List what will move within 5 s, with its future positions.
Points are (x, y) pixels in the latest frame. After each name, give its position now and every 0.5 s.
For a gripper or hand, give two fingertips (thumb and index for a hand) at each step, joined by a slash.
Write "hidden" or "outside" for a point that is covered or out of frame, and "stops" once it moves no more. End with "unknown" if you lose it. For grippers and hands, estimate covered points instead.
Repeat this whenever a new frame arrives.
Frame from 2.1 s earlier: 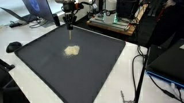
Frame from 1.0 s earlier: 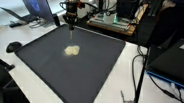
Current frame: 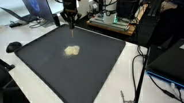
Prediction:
thin wooden stick: (72, 32) (72, 33) (71, 35) (71, 36) (70, 40) (70, 43) (69, 44) (69, 45) (69, 45) (69, 44) (69, 41)
gripper: (71, 28)/(73, 28) (71, 29)/(72, 29) (71, 29)/(72, 30) (70, 32)/(71, 32) (70, 36)/(71, 36) (68, 40)/(70, 40) (68, 42)/(69, 42) (67, 42)/(69, 43) (68, 42)/(69, 43) (67, 41)/(69, 42) (67, 36)/(69, 37)

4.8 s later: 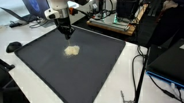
thin wooden stick: (69, 42) (68, 40) (67, 38) (66, 36) (64, 37) (63, 41) (62, 42) (60, 43) (60, 45) (64, 46) (69, 47)
human hand: outside outside outside outside (141, 2)/(142, 6) (139, 5)/(137, 11) outside outside outside outside outside
gripper: (67, 38)/(69, 38) (67, 36)/(69, 36) (68, 35)/(69, 35) (64, 32)/(65, 32) (61, 33)/(62, 32) (60, 38)/(61, 37) (59, 39)/(60, 39) (57, 40)/(58, 39) (56, 41)/(57, 41) (62, 43)/(64, 43) (68, 43)/(70, 43)

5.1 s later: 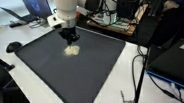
thin wooden stick: (70, 47) (72, 47) (75, 48) (76, 46) (82, 45) (85, 45) (77, 40) (73, 36) (71, 32) (72, 33) (73, 34)
gripper: (69, 43)/(70, 43) (72, 44)/(73, 44) (76, 45)/(78, 45) (77, 42)/(78, 43) (81, 41)/(82, 41) (86, 41)/(87, 42) (77, 36)/(78, 36) (69, 30)/(70, 30) (69, 27)/(71, 28) (71, 28)/(73, 28) (72, 30)/(73, 30)

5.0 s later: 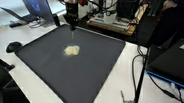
thin wooden stick: (73, 34) (72, 39) (71, 44) (71, 46) (71, 47) (70, 47) (71, 47) (72, 46) (72, 44) (73, 42) (74, 43)
gripper: (72, 30)/(73, 30) (73, 35)/(74, 36) (70, 41)/(72, 41) (70, 43)/(72, 43) (70, 44)/(71, 45) (70, 44)/(71, 45) (70, 44)/(71, 45) (71, 44)/(72, 44) (71, 40)/(73, 41) (74, 38)/(75, 39) (76, 39)/(77, 40)

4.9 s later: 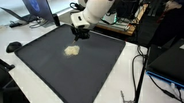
thin wooden stick: (74, 42) (75, 46) (76, 50) (77, 51) (73, 50) (69, 47) (65, 43) (63, 40) (60, 36) (61, 34) (62, 37)
gripper: (75, 38)/(77, 39) (77, 43)/(79, 44) (78, 49)/(79, 49) (77, 51)/(79, 52) (75, 50)/(76, 50) (69, 43)/(70, 43) (62, 39)/(64, 39) (59, 36)/(61, 36) (57, 33)/(58, 32) stops

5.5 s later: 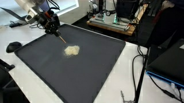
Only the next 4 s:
thin wooden stick: (62, 39) (62, 41) (63, 43) (64, 43) (65, 42) (66, 41) (68, 40) (70, 38) (71, 37)
gripper: (59, 36)/(60, 35) (59, 39)/(60, 38) (61, 42)/(62, 41) (63, 40)/(64, 39) (64, 38)/(65, 38) (66, 38)/(67, 38) (68, 37)/(69, 37) (70, 35)/(71, 35) (71, 33)/(72, 33)

